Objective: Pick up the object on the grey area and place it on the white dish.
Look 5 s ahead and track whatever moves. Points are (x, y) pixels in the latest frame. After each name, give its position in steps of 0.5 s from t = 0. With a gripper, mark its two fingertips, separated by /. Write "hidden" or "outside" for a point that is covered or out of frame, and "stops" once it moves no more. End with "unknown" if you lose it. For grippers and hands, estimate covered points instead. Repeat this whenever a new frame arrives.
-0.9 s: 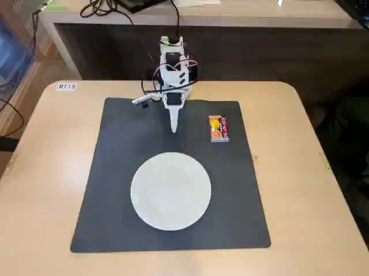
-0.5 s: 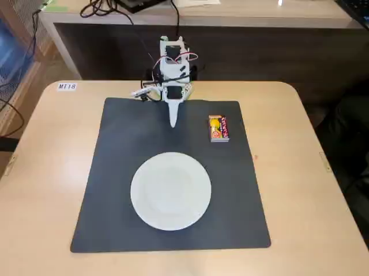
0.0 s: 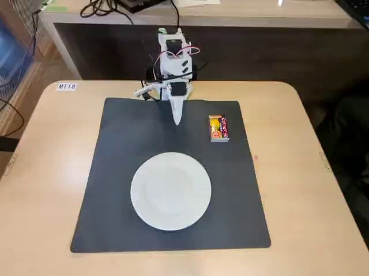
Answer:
colorful candy box: (219, 128) (219, 128) (219, 128) (219, 128) (219, 128) (219, 128) (211, 140) (189, 159) (174, 170) (171, 175) (171, 177)
gripper: (178, 123)/(178, 123) (206, 123)/(206, 123) (216, 117)/(217, 117) (214, 117)/(232, 118) (210, 122)/(228, 124) (209, 127)/(221, 128) (206, 136)/(218, 139) (185, 156)/(193, 165) (178, 169)/(181, 180) (173, 165)/(175, 185) (173, 150)/(173, 150)

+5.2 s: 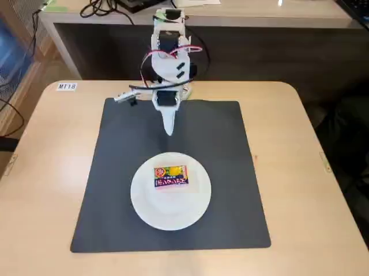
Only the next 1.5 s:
gripper: (169, 135)/(169, 135) (170, 127)/(170, 127) (170, 130)/(170, 130) (171, 131)/(171, 132)

